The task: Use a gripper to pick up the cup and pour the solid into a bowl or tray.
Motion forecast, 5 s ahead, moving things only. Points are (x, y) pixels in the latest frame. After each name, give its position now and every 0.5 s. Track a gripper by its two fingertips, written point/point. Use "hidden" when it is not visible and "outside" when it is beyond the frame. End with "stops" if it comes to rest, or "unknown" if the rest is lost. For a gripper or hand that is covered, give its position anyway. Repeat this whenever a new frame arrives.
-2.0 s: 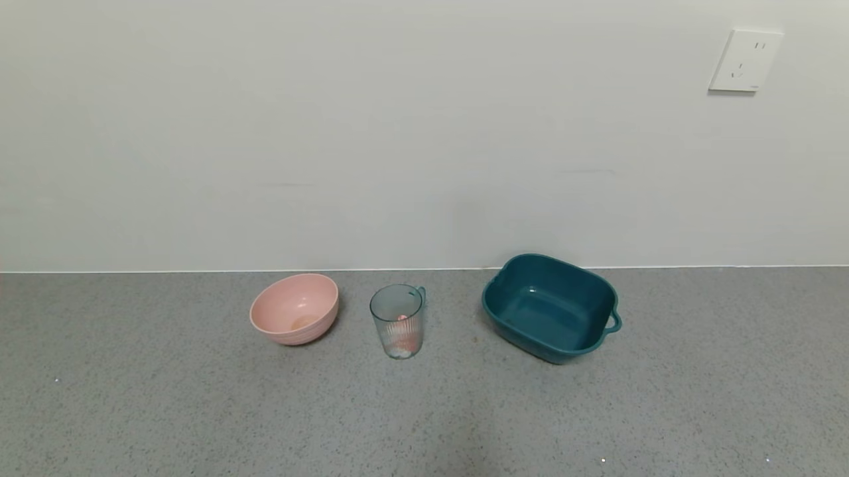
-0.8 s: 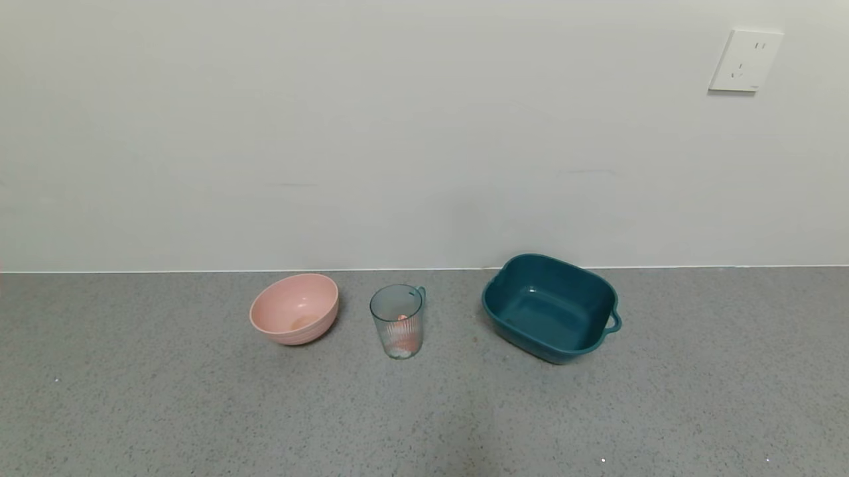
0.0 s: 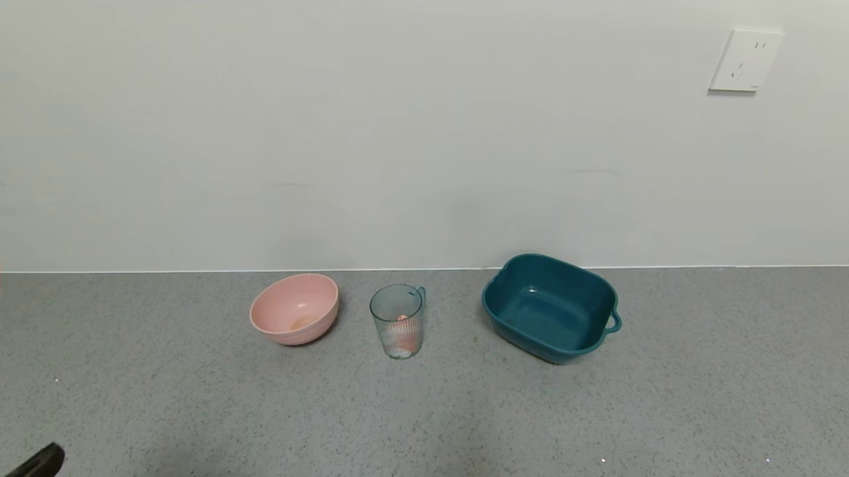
translucent blue cup: (398, 321) (398, 321) (398, 321) (398, 321) (398, 321) (398, 321) (400, 320) (407, 318) (407, 316) (403, 310) (412, 290)
small white and orange tablets: (403, 335) (403, 335) (403, 335) (403, 335) (403, 335) (403, 335) (405, 335) (411, 333) (411, 332) (406, 327) (412, 305)
robot's left gripper: outside/(45, 448) (77, 306)/(167, 331) (222, 310)/(292, 335) (286, 339)/(348, 364) (324, 336)/(381, 356) (350, 328)/(402, 347) (367, 318)/(417, 336) (381, 311)/(428, 329) (381, 304)/(427, 320) (382, 309)/(417, 321) (379, 305)/(413, 318)

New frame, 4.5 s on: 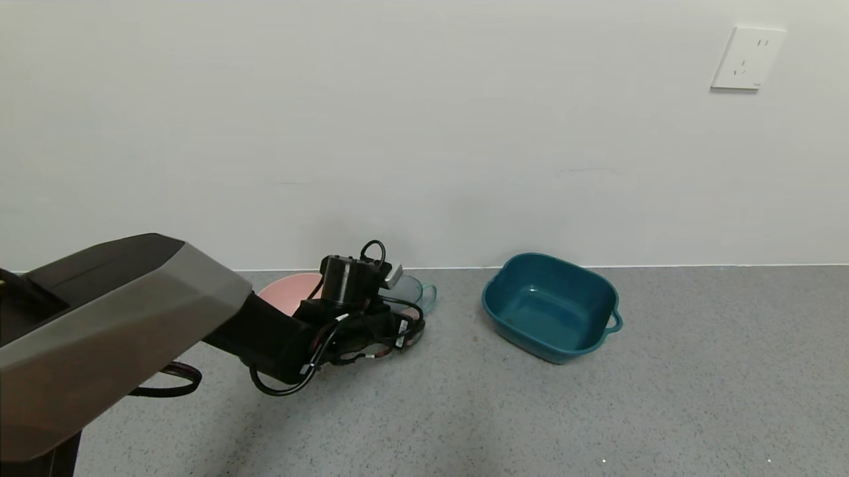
translucent blue cup: (402, 311) (411, 291) (420, 271) (429, 250) (435, 231) (452, 224) (464, 215) (479, 214) (498, 216) (509, 203) (515, 204)
small white and orange tablets: (406, 329) (412, 306) (418, 283) (423, 262) hidden hidden hidden hidden hidden (545, 319) (548, 327)
robot's left gripper: (381, 308)/(418, 321) (379, 306)/(414, 318) (382, 273)/(416, 295) (403, 236)/(434, 266) (413, 212)/(436, 248) (440, 205)/(455, 244) (455, 199)/(458, 240) (479, 191)/(472, 230) (503, 198)/(484, 233) (521, 184)/(489, 212) (530, 192)/(492, 214)

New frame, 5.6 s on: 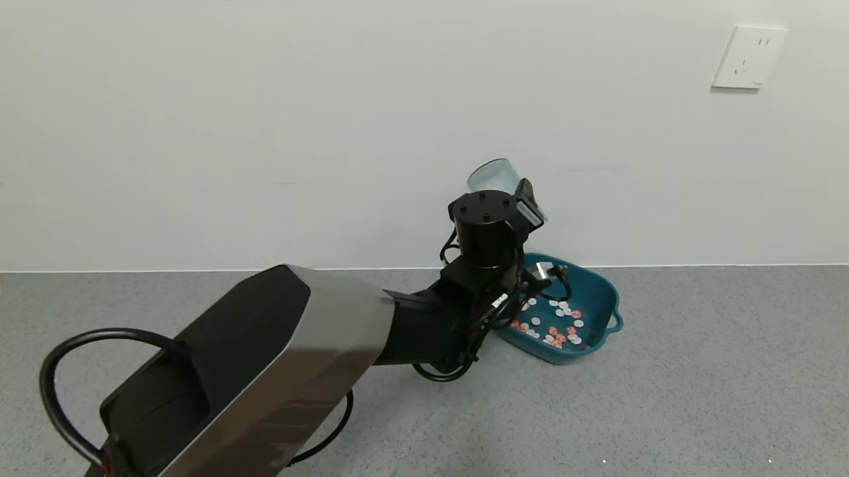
translucent blue cup: (505, 197) (462, 195) (429, 217) (400, 243) (394, 263) (393, 281) (393, 299) (393, 309) (394, 320) stops
robot's left gripper: (516, 182)/(482, 210) (463, 170)/(444, 213) (407, 198)/(419, 247) (359, 231)/(399, 266) (351, 263)/(396, 284) (357, 279)/(400, 293) (366, 302)/(407, 314) (367, 309)/(407, 321) (369, 321)/(407, 332) stops

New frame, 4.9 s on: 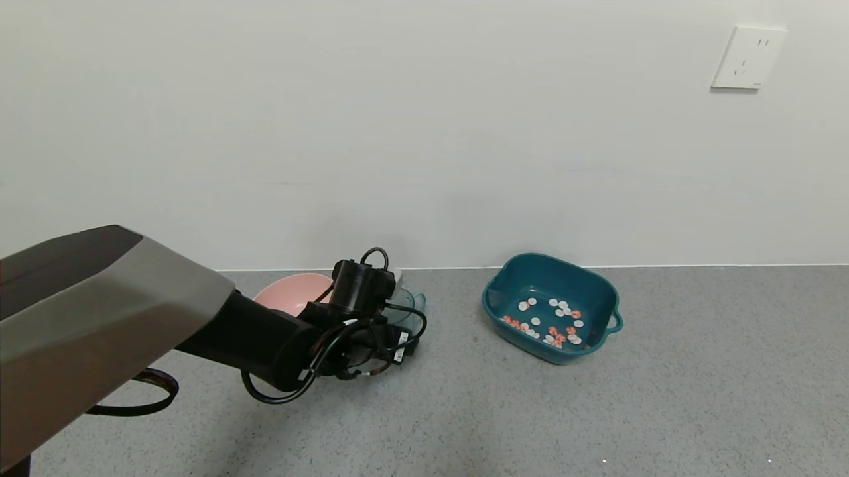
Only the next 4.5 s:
robot's left gripper: (365, 322)/(412, 336) (357, 312)/(409, 327) (324, 298)/(385, 314) (260, 301)/(335, 316) (139, 351)/(236, 369) (10, 420)/(121, 443) outside outside outside outside

